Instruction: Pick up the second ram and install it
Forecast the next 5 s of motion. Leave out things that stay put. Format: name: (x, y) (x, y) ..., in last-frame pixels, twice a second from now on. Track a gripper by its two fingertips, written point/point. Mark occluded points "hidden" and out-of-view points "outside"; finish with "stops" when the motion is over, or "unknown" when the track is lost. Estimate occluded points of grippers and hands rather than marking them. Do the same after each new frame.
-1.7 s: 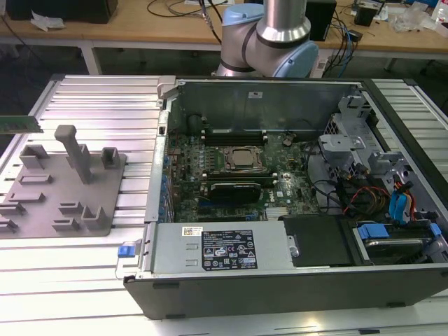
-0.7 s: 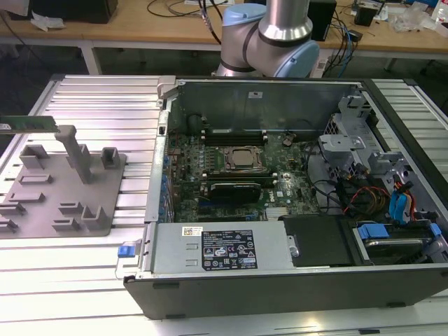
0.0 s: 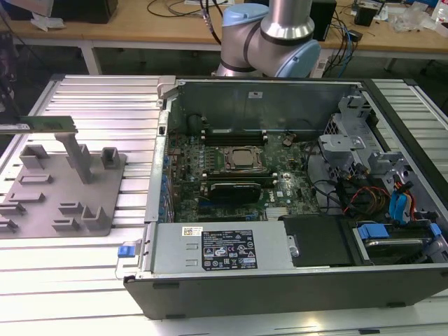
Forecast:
green RAM stick: (37, 125) (40, 125) (44, 125) (48, 125) (57, 125) (65, 125) (74, 125) (84, 125) (98, 125) (120, 125) (142, 125)
gripper: outside (7, 134)/(7, 134) (16, 134)/(16, 134) (25, 134)/(25, 134) (38, 134)/(38, 134) (47, 134)/(47, 134) (55, 134)/(55, 134) (65, 134)/(65, 134) (79, 134)/(79, 134) (95, 134)/(95, 134) (114, 134)/(114, 134)

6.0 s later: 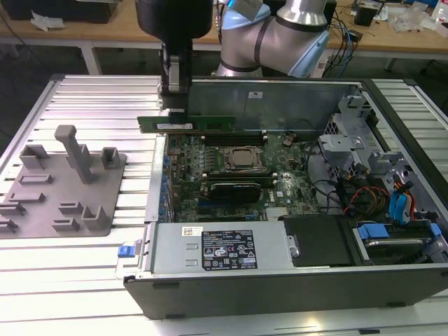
green RAM stick: (186, 125) (211, 125) (229, 126) (240, 127) (241, 128) (241, 130) (243, 134) (244, 137) (245, 140) (245, 144) (244, 146)
gripper: (164, 133)/(164, 133) (192, 133)/(192, 133) (219, 134)/(219, 134) (229, 135)/(229, 135) (230, 137)/(230, 137) (231, 138)/(231, 138) (233, 142)/(233, 142) (234, 145)/(234, 145) (234, 147)/(234, 147) (236, 152)/(236, 152) (235, 154)/(235, 154)

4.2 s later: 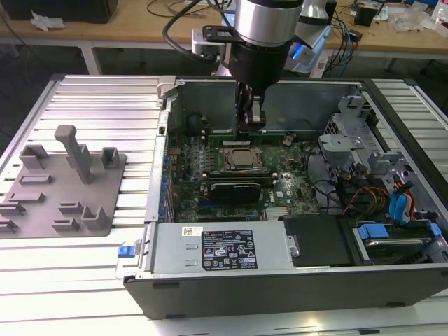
green RAM stick: (246, 141) (245, 145) (244, 148) (243, 152) (243, 152) (243, 153) (243, 153) (243, 156) (242, 160) (242, 163) (242, 167)
gripper: (236, 149)/(236, 149) (235, 153)/(235, 153) (234, 158)/(234, 158) (234, 161)/(234, 161) (233, 161)/(233, 161) (233, 162)/(233, 162) (233, 162)/(233, 162) (233, 163)/(233, 163) (233, 166)/(233, 166) (232, 172)/(232, 172) (232, 175)/(232, 175)

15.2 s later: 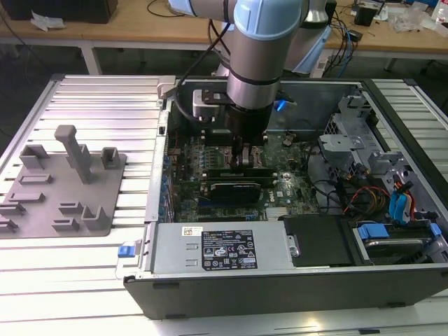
gripper: (231, 181)/(231, 184) (231, 176)/(232, 179) (238, 176)/(238, 179) (238, 177)/(238, 178) (238, 177)/(238, 177) (238, 177)/(238, 177) (238, 177)/(238, 177) (241, 177)/(241, 177) (247, 177)/(247, 177) (254, 177)/(254, 177) (259, 177)/(259, 177)

